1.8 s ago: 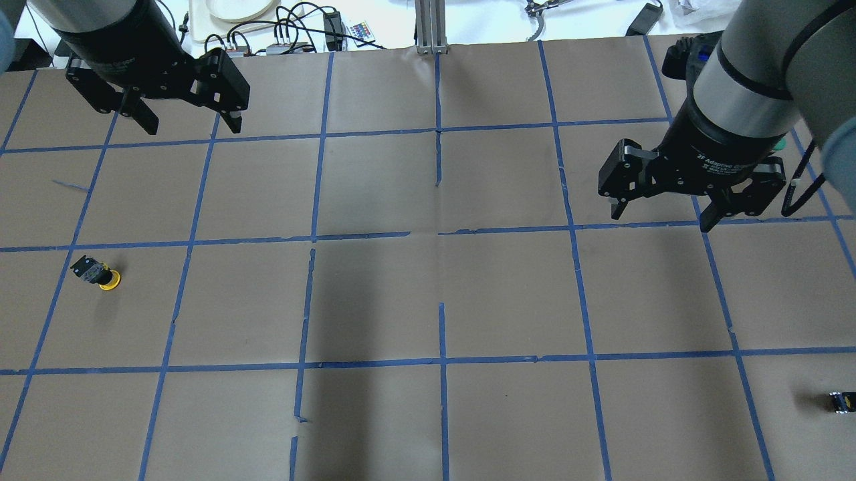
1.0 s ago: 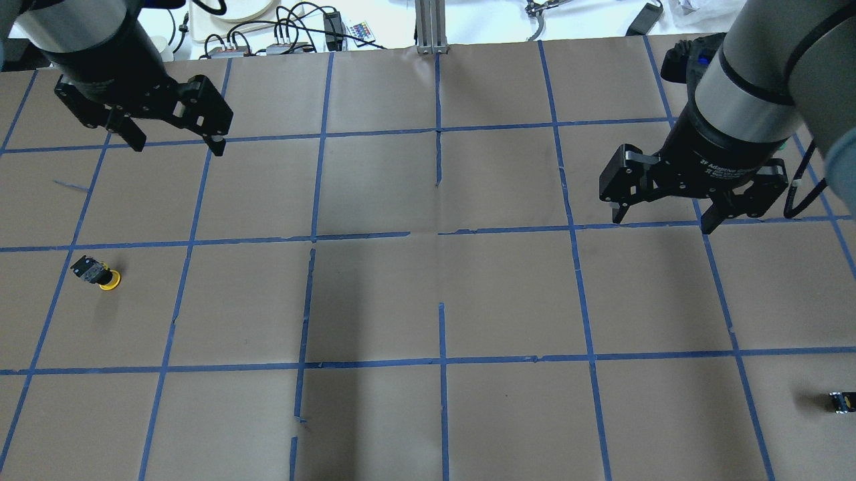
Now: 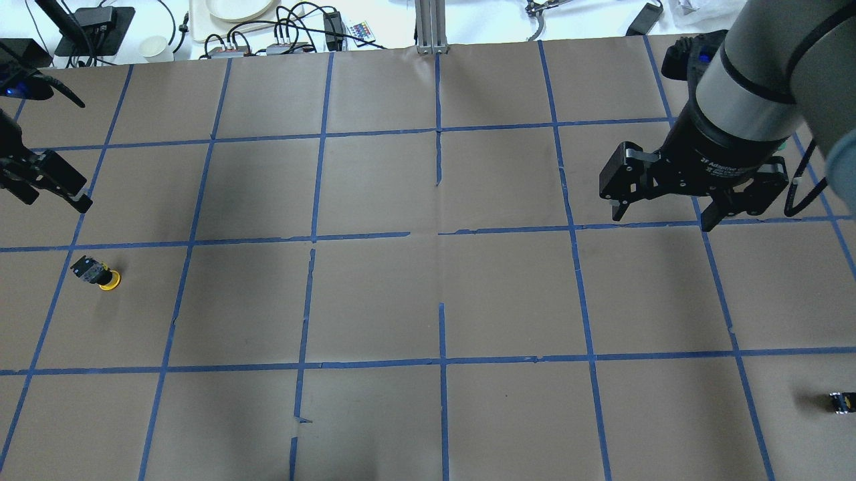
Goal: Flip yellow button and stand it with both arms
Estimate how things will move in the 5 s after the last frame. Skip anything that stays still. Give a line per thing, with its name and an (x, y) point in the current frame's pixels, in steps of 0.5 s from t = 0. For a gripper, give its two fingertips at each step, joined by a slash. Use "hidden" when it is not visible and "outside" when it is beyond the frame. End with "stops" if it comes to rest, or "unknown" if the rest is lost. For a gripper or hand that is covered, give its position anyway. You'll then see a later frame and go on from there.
yellow push button: (96, 274) (96, 274) (96, 274) (96, 274) (96, 274) (96, 274) (96, 274) (96, 274) (97, 275) (94, 266) (144, 228)
robot's left gripper: (35, 199)/(85, 206) (30, 211)/(67, 229) (54, 242)/(82, 267) (66, 248)/(89, 276) (75, 251)/(94, 276) (83, 258)/(95, 276) (82, 259)/(95, 277) (81, 259)/(94, 278) (77, 268)/(85, 280) (74, 262)/(81, 272) (118, 233)/(125, 243)

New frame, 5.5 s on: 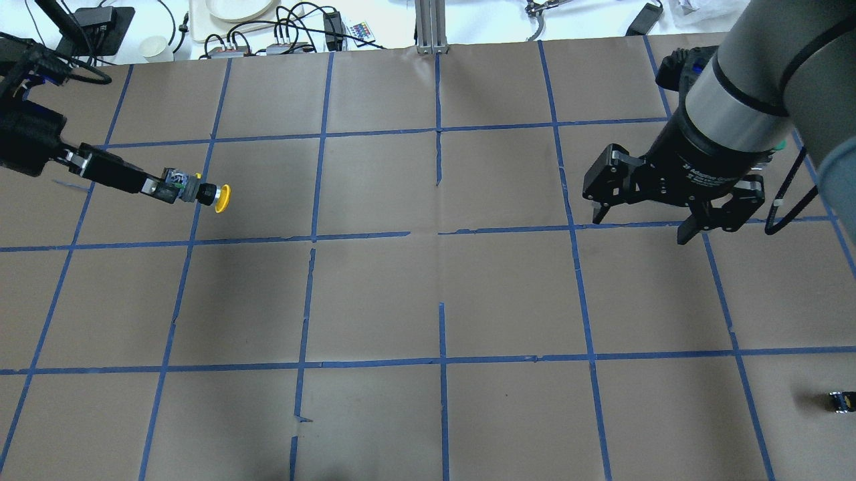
yellow push button: (194, 190) (286, 130) (364, 85) (400, 55) (416, 23) (420, 10) (420, 9) (420, 12) (421, 15) stops
robot's left gripper: (173, 195)/(177, 199) (255, 136)/(254, 125) (343, 107)/(341, 84) (384, 88)/(382, 62) (391, 55)/(389, 29) (395, 35)/(392, 5) (393, 35)/(391, 5) (396, 41)/(394, 11) (397, 48)/(395, 19) stops
robot's right gripper: (603, 222)/(681, 240) (561, 150)/(609, 212) (538, 65)/(554, 149) (518, 20)/(517, 104) (469, 46)/(471, 130) (465, 22)/(464, 110) outside/(461, 80) outside/(452, 71) outside/(443, 67) outside/(441, 70) (436, 11)/(432, 51)

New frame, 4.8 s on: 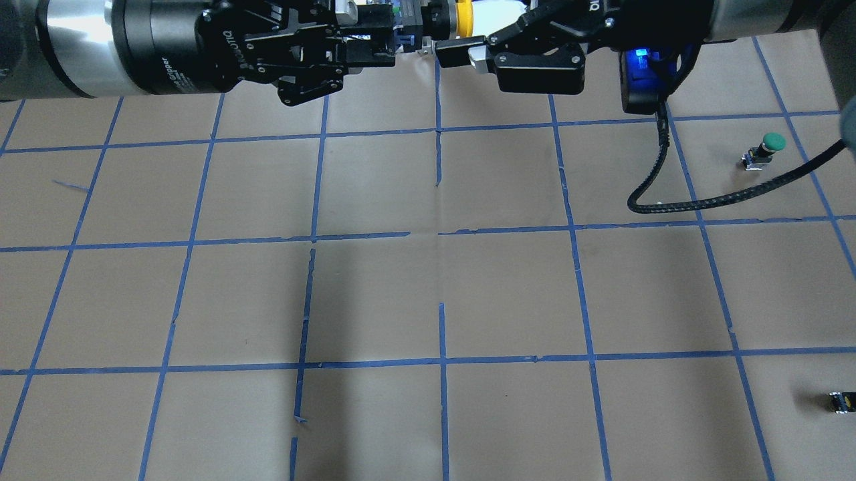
yellow push button: (423, 20) (423, 20) (423, 20) (462, 65) (511, 121) (590, 176) (687, 231) (746, 251) (784, 258) (807, 262) (811, 265)
robot's left gripper: (397, 52)/(396, 23) (398, 54)/(396, 25) (382, 87)/(377, 16) (346, 79)/outside (328, 13)/outside outside (246, 62)/(292, 11) (178, 90)/(244, 73) (194, 126)/(268, 120) (195, 151)/(267, 148) (180, 140)/(252, 140)
robot's right gripper: outside/(437, 64) (435, 12)/(431, 49) (437, 11)/(433, 47) (489, 9)/(485, 44) (525, 79)/(527, 115) (593, 198)/(615, 223) (686, 235)/(716, 244) (744, 241)/(772, 244) (783, 252)/(808, 252) (810, 258)/(834, 256) (819, 268)/(841, 265)

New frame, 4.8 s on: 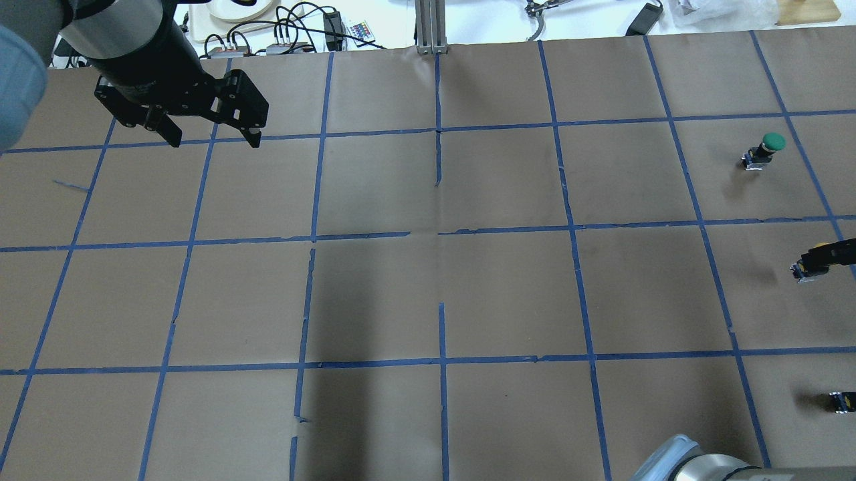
robot's right gripper: (816, 263)/(839, 260) (819, 271)/(840, 268) (807, 272)/(828, 269) (809, 270)/(829, 267) (810, 269)/(831, 266) (813, 270)/(833, 267) (811, 270)/(839, 266) (825, 264)/outside outside (848, 236)/outside (807, 224)/outside

